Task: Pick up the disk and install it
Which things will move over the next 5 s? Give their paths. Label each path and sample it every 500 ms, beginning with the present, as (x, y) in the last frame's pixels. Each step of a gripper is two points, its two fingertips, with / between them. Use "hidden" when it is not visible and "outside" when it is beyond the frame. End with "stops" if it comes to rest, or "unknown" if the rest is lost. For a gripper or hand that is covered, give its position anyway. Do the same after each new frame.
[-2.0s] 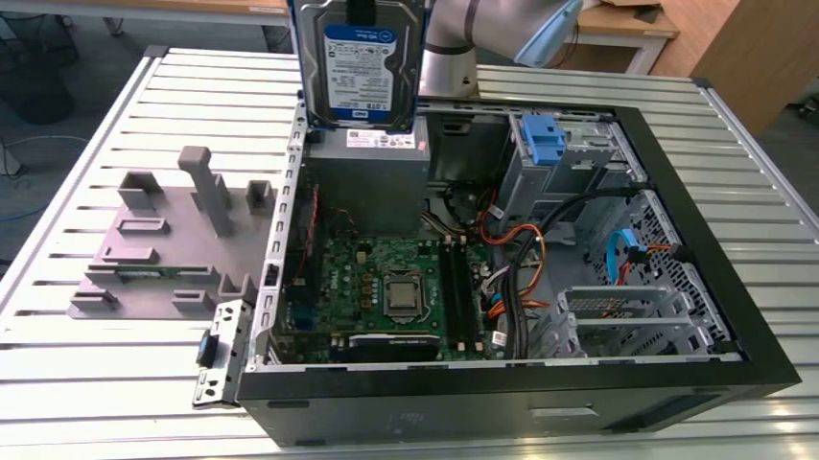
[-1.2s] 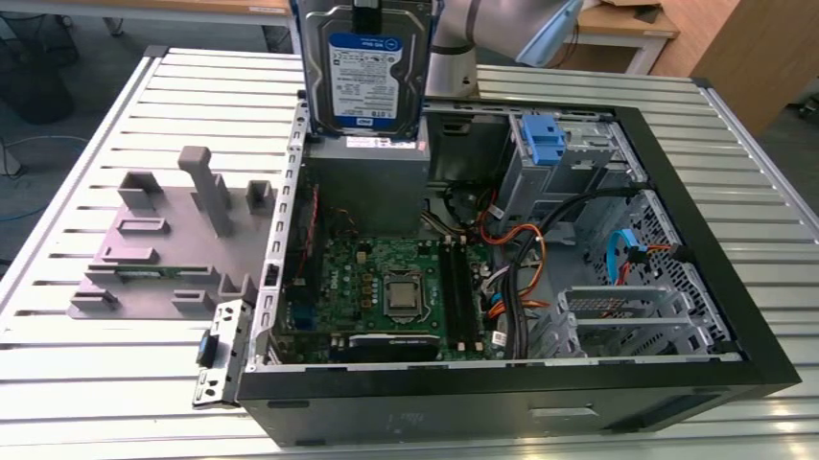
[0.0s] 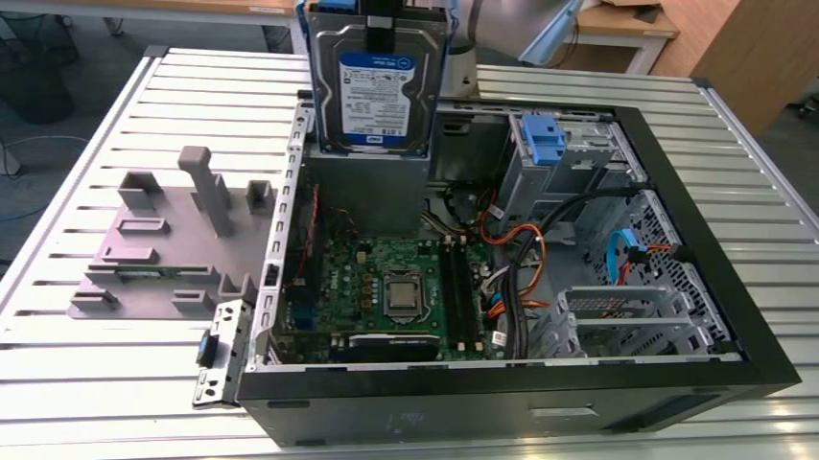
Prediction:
hard disk in blue caddy: (377, 83) (380, 90) (383, 95) (389, 96) (394, 96) (399, 97) (411, 98) (423, 99) (435, 100) (442, 101) (446, 103)
gripper: (369, 29)/(368, 49) (372, 38)/(371, 59) (375, 46)/(373, 67) (377, 47)/(376, 69) (385, 48)/(384, 69) (393, 48)/(392, 69) (402, 49)/(402, 70) (417, 50)/(418, 71) (431, 52)/(432, 73) (440, 53)/(442, 74) (441, 53)/(443, 74)

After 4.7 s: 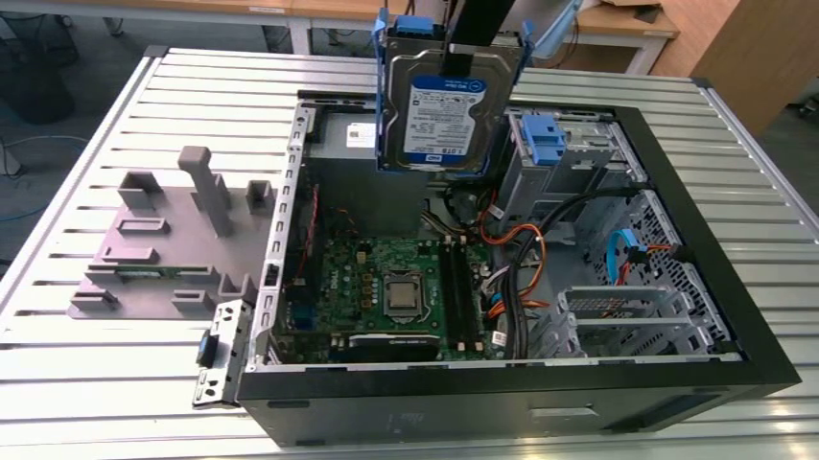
hard disk in blue caddy: (445, 101) (446, 104) (448, 109) (449, 115) (450, 122) (451, 129) (452, 133) (453, 135) (454, 138) stops
gripper: (441, 53)/(442, 74) (441, 53)/(443, 74) (442, 59)/(444, 81) (444, 67)/(446, 89) (445, 73)/(447, 96) (446, 80)/(448, 104) (447, 88)/(449, 112) (448, 93)/(450, 118) stops

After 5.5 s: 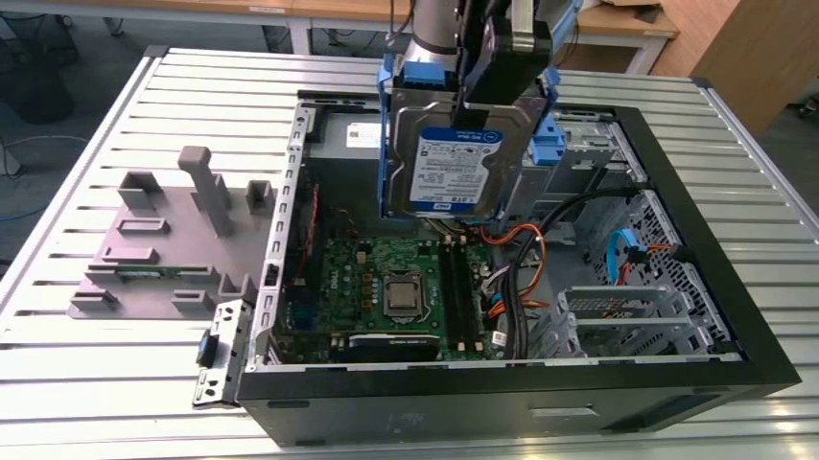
hard disk in blue caddy: (459, 146) (464, 158) (469, 169) (474, 179) (478, 188) (484, 196) (489, 204) (495, 212) (501, 220) (517, 221) (535, 222)
gripper: (452, 99)/(454, 124) (459, 111)/(462, 138) (463, 121)/(466, 149) (468, 131)/(472, 160) (473, 141)/(476, 171) (477, 152)/(481, 184) (482, 165)/(486, 197) (486, 177)/(490, 211) (493, 178)/(498, 212) (511, 179)/(517, 213) (531, 180)/(537, 213)

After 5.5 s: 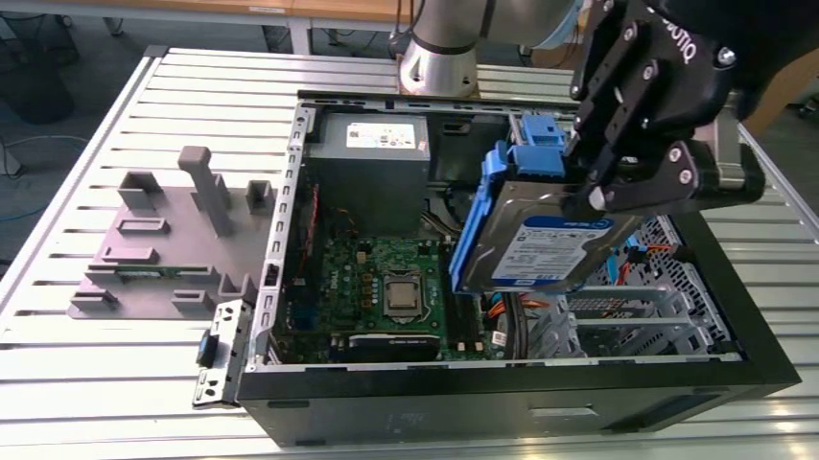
hard disk in blue caddy: (554, 222) (575, 223) (596, 224) (618, 224) (639, 224) (657, 224) (676, 226) (682, 227) (685, 230) (689, 235) (694, 240)
gripper: (554, 180)/(562, 214) (575, 181)/(584, 214) (597, 182)/(607, 215) (622, 183)/(633, 215) (646, 183)/(658, 216) (667, 184)/(680, 216) (689, 186)/(703, 218) (696, 187)/(710, 219) (696, 188)/(711, 220) (704, 193)/(718, 225) (710, 200)/(724, 232)

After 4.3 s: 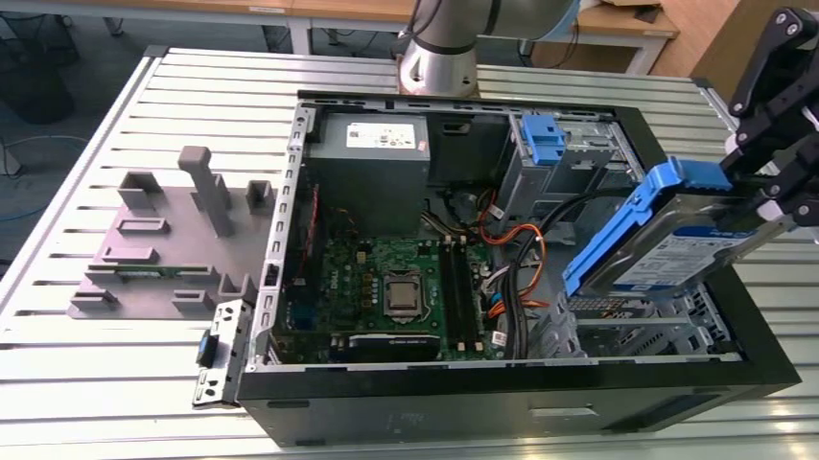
hard disk in blue caddy: (687, 233) (692, 238) (694, 243) (693, 246) (692, 250) stops
gripper: (700, 191)/(715, 223) (708, 198)/(723, 230) (708, 203)/(722, 235) (705, 206)/(720, 238) (705, 209)/(719, 242) stops

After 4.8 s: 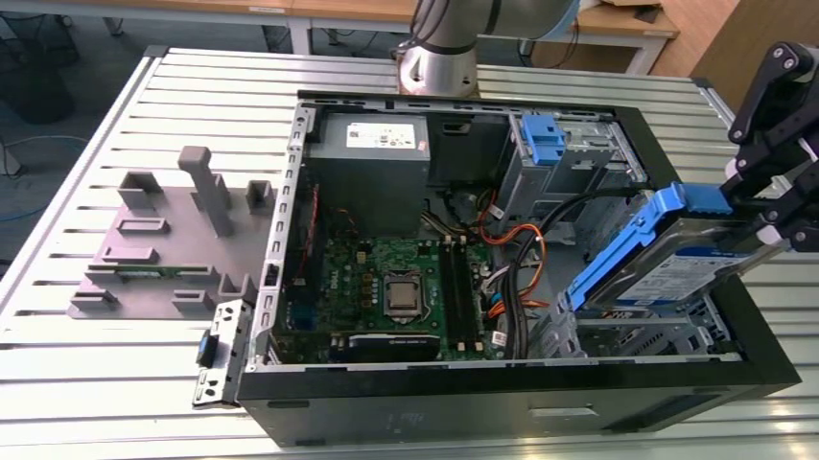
hard disk in blue caddy: (691, 253) (690, 254) (688, 256) (685, 259) (682, 262) (680, 265) (677, 267) (672, 272) (667, 277) (660, 282) (655, 287)
gripper: (703, 213)/(717, 244) (702, 213)/(716, 245) (702, 214)/(716, 246) (697, 218)/(711, 250) (694, 222)/(707, 254) (690, 226)/(703, 257) (688, 228)/(701, 259) (685, 231)/(698, 262) (679, 238)/(691, 268) (672, 245)/(683, 275) (666, 251)/(676, 281)

